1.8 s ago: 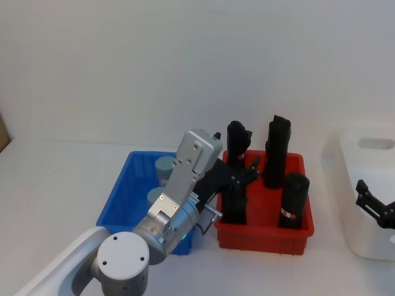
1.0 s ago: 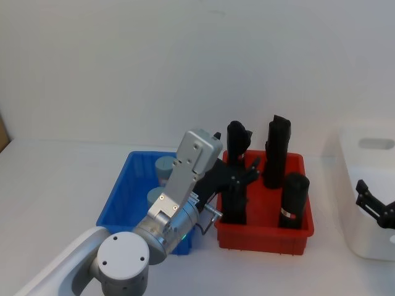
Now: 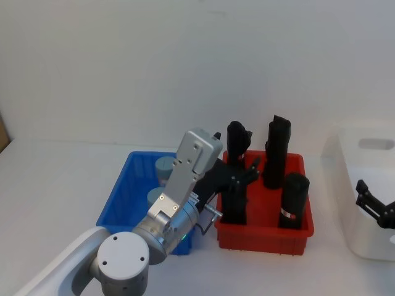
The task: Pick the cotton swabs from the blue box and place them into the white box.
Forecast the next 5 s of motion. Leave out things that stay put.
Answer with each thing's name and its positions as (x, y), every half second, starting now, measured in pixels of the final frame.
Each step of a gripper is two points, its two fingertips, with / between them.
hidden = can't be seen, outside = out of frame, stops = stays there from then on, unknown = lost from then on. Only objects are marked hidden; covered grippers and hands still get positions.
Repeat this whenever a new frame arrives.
black roll with label: (294, 200) (294, 200) (294, 200) (294, 200) (294, 200) (294, 200) (294, 200) (294, 200) (292, 201) (290, 199) (292, 184)
robot's right gripper: (359, 184)/outside (359, 184)/outside (347, 190)/(389, 176) (323, 197)/(361, 178) (306, 201)/(342, 181) (289, 209)/(322, 190) (279, 206)/(312, 188) (271, 200)/(303, 182) (275, 194)/(293, 184) (277, 191)/(290, 185) (280, 171)/(292, 165)

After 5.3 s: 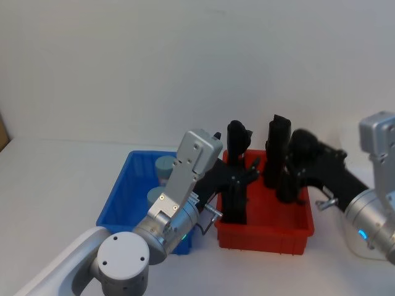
black roll with label: (296, 166) (339, 117) (380, 111) (392, 138) (389, 174) (386, 198) (382, 197) (379, 191) stops
robot's left gripper: (218, 139)/(255, 162) (218, 139)/(255, 162) (218, 139)/(255, 162) (218, 139)/(255, 162) (218, 139)/(255, 162) (200, 138)/(238, 161) (150, 149)/(189, 168) (114, 178)/(153, 193) (122, 181)/(158, 197) (133, 183)/(166, 200) (140, 183)/(172, 200)
robot's right gripper: (288, 144)/(301, 138) (328, 95)/(344, 89) (387, 80)/outside outside (394, 104)/outside (385, 108)/outside stops

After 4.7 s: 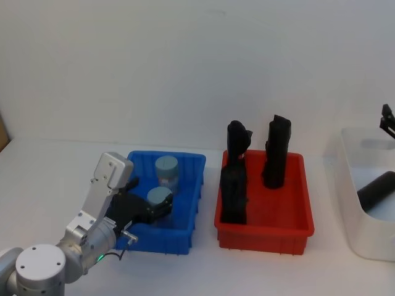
cotton swab jar with blue lid: (160, 207) (160, 207) (160, 207) (159, 206) (159, 203) (163, 188) (182, 152) (220, 110) (258, 69) (284, 50) (290, 63)
robot's left gripper: (136, 183)/(168, 200) (143, 184)/(174, 201) (144, 188)/(174, 204) (145, 190)/(171, 204) (148, 192)/(168, 203) (152, 173)/(173, 185) (161, 136)/(184, 151) (183, 90)/(208, 109) (229, 39)/(259, 65) (283, 18)/(314, 50) (288, 39)/(316, 69)
robot's right gripper: (384, 109)/outside (384, 109)/outside (384, 109)/outside (384, 109)/outside (384, 109)/outside (384, 109)/outside (375, 107)/outside (343, 109)/(385, 90) (304, 127)/(340, 100) (280, 145)/(310, 112) (276, 142)/(307, 109)

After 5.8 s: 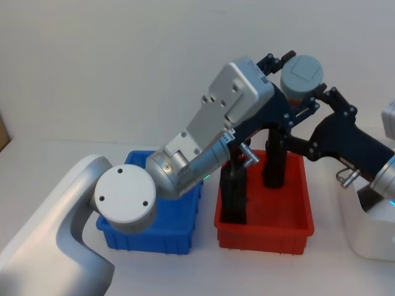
cotton swab jar with blue lid: (300, 84) (301, 88) (303, 91) (304, 92) (312, 92) (325, 91) (366, 104) (386, 115) hidden (378, 198) hidden
robot's left gripper: (290, 61)/(316, 89) (291, 66)/(317, 94) (293, 70)/(319, 97) (294, 70)/(320, 98) (289, 66)/(325, 105) stops
robot's right gripper: (276, 125)/(311, 90) (278, 117)/(314, 83) (278, 110)/(312, 78) (282, 104)/(306, 81) (282, 102)/(306, 79) (302, 102)/(328, 81) (341, 111)/(369, 97) (379, 134)/outside (387, 152)/outside (378, 159)/outside (377, 161)/outside

